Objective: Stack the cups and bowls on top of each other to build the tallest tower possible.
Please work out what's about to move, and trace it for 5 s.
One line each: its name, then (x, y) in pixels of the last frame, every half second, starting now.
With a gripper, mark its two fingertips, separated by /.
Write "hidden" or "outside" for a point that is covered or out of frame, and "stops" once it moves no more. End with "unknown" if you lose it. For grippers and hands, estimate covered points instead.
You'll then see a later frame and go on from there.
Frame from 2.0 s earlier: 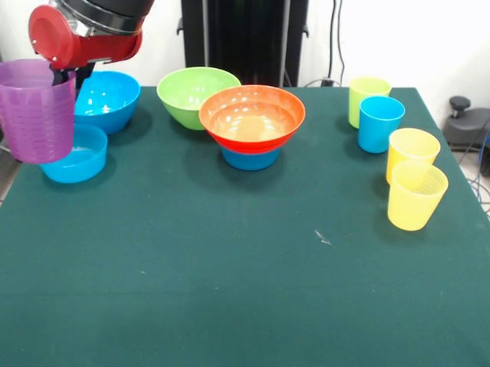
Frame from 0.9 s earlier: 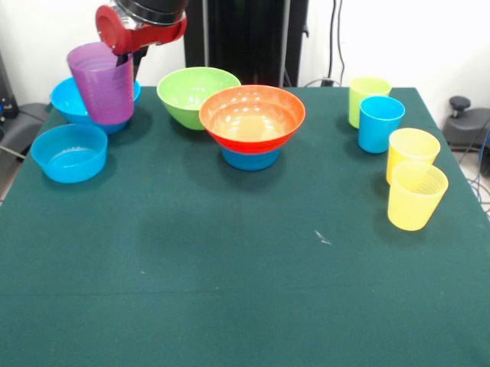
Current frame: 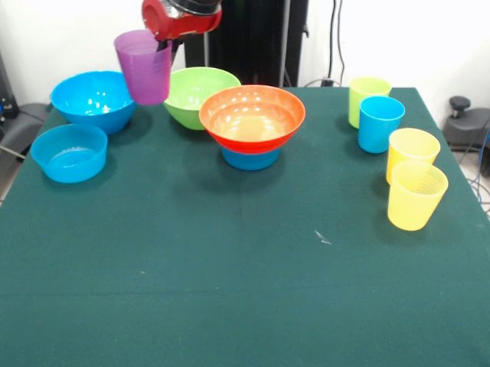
translucent purple cup: (144, 67) (168, 57) (177, 56) (182, 55) (190, 55) (198, 54) (204, 56) (211, 59) (215, 59) (219, 57) (224, 56)
gripper: (162, 70)/(162, 70) (185, 62)/(185, 62) (194, 62)/(194, 62) (198, 61)/(198, 61) (202, 61)/(202, 61) (212, 61)/(212, 61) (218, 62)/(218, 62) (225, 67)/(225, 67) (227, 66)/(227, 66) (230, 63)/(230, 63) (235, 63)/(235, 63)

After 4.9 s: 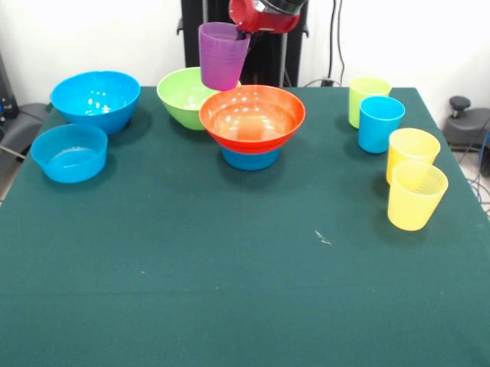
translucent purple cup: (223, 56) (227, 55) (234, 56) (238, 57) (238, 57) (241, 49) (252, 41) (268, 43) (272, 48) (255, 54) (248, 66)
gripper: (235, 63)/(235, 63) (237, 62)/(237, 62) (243, 62)/(243, 62) (246, 64)/(246, 64) (246, 66)/(246, 66) (250, 61)/(250, 61) (264, 48)/(264, 48) (286, 52)/(286, 52) (288, 57)/(288, 57) (272, 62)/(272, 62) (263, 75)/(263, 75)

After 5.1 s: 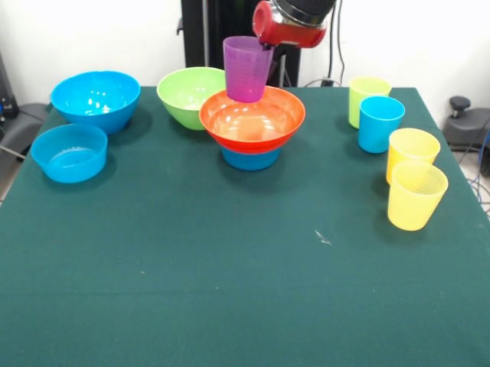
translucent purple cup: (247, 68) (248, 72) (250, 73) (250, 72) (253, 72) (253, 76) (254, 83) (254, 88) (253, 93) (251, 102) (247, 101)
gripper: (262, 77)/(262, 77) (263, 82)/(263, 82) (264, 81)/(264, 81) (263, 80)/(263, 80) (265, 80)/(265, 80) (266, 83)/(266, 83) (267, 94)/(267, 94) (267, 96)/(267, 96) (266, 100)/(266, 100) (263, 109)/(263, 109) (259, 108)/(259, 108)

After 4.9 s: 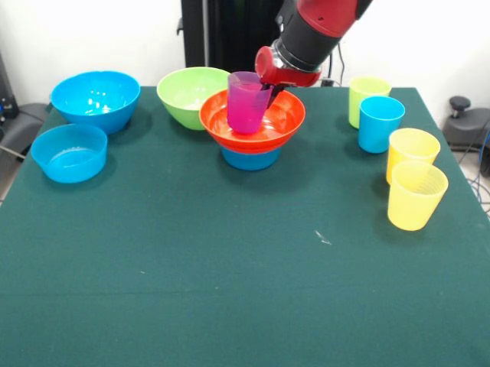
gripper: (260, 109)/(260, 109) (257, 106)/(257, 106) (259, 106)/(259, 106) (260, 106)/(260, 106) (260, 106)/(260, 106) (260, 108)/(260, 108) (261, 109)/(261, 109) (265, 111)/(265, 111) (267, 111)/(267, 111) stops

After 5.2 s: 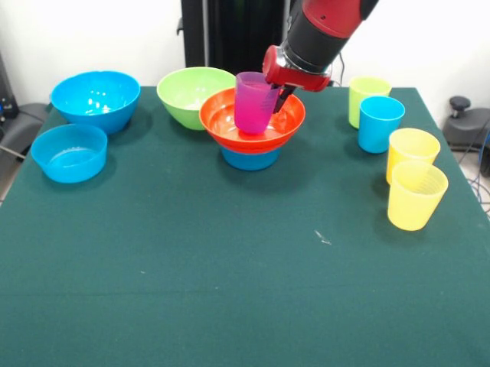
gripper: (270, 112)/(270, 112) (270, 112)/(270, 112) (277, 114)/(263, 111) (280, 115)/(259, 110) (280, 115)/(259, 110) (279, 112)/(258, 107) (279, 107)/(258, 102) (281, 101)/(259, 96) (283, 93)/(261, 87) (285, 84)/(262, 78) (285, 65)/(262, 59)

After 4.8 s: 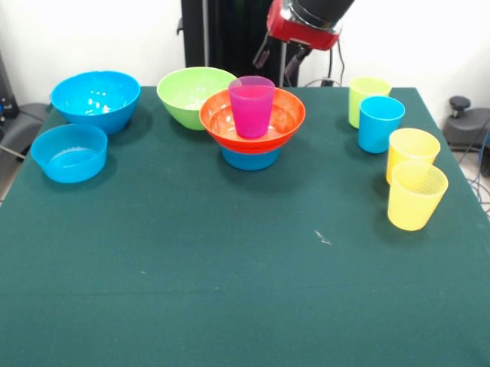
gripper: (285, 74)/(263, 68) (281, 56)/(257, 48) (261, 43)/(234, 34) (257, 37)/(225, 27) (279, 22)/(242, 13) (227, 23)/(191, 15) (210, 38)/(178, 30) (208, 57)/(178, 52) (224, 69)/(195, 65) (251, 70)/(222, 67) (286, 68)/(258, 65)

